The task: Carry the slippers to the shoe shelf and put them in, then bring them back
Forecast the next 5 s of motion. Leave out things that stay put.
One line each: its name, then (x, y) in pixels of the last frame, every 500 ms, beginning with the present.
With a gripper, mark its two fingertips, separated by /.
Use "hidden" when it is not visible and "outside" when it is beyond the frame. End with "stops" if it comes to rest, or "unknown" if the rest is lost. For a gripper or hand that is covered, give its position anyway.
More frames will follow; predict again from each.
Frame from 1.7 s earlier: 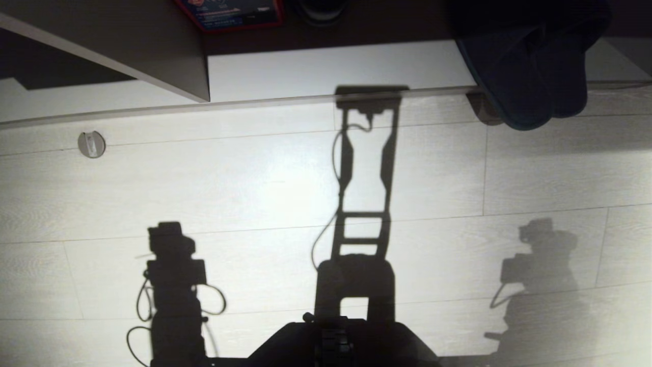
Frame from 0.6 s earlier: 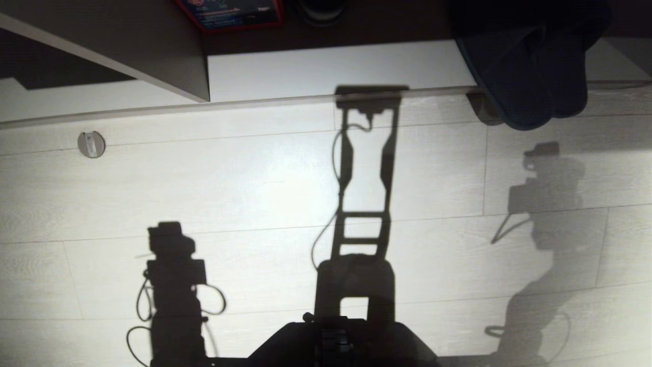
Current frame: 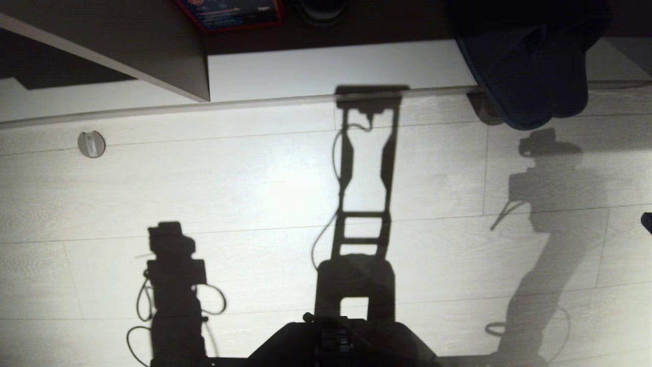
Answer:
robot's right gripper: (647, 222)/(649, 221) (636, 202)/(638, 202) (617, 185)/(619, 185) (610, 170)/(612, 170) (610, 149)/(612, 149) (608, 132)/(610, 132) (609, 116)/(611, 116) (586, 112)/(627, 107) (562, 108)/(619, 102) (550, 92)/(612, 87) (552, 63)/(617, 58)

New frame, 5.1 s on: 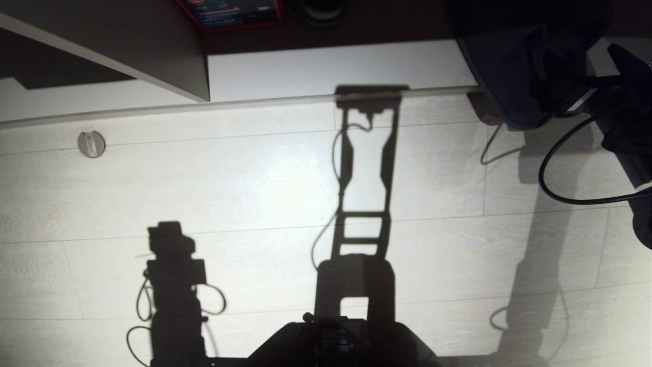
robot's right gripper: (551, 59)/(616, 54) (545, 54)/(610, 49) (537, 45)/(600, 39) (529, 42)/(591, 35) (525, 37)/(587, 29) (525, 28)/(587, 20) (524, 21)/(585, 14) (524, 14)/(585, 7) (518, 12)/(578, 6) (517, 13)/(576, 8) (527, 10)/(571, 6)

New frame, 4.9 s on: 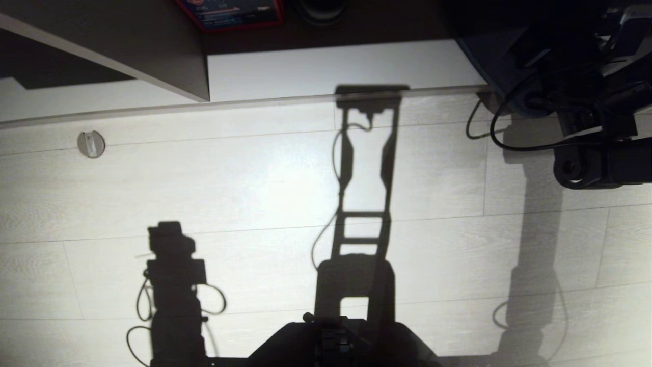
pair of dark blue slippers: (532, 43) (544, 39) (551, 36) (573, 33) (580, 45) (581, 62) (592, 79) (598, 117) (611, 165) (629, 229) (639, 298)
robot's right gripper: (520, 11)/(576, 6) (549, 7)/(552, 6) (550, 6)/(553, 6) outside (571, 25)/(574, 25) (578, 43)/(580, 43) (593, 53)/(595, 53) (589, 96)/(591, 96) (611, 152)/(613, 151) outside outside

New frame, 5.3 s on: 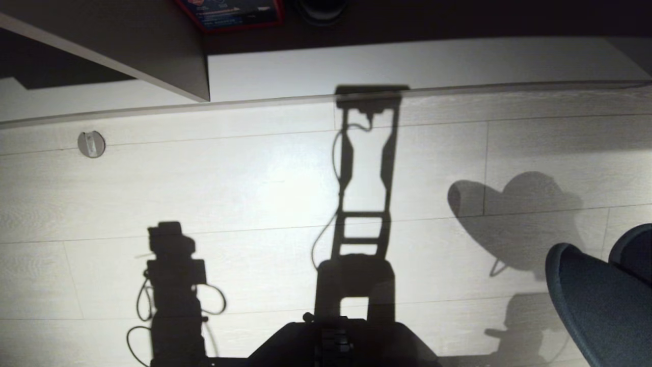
pair of dark blue slippers: (639, 332) (627, 363) (632, 366) stops
robot's right gripper: outside (651, 361)/outside outside outside stops

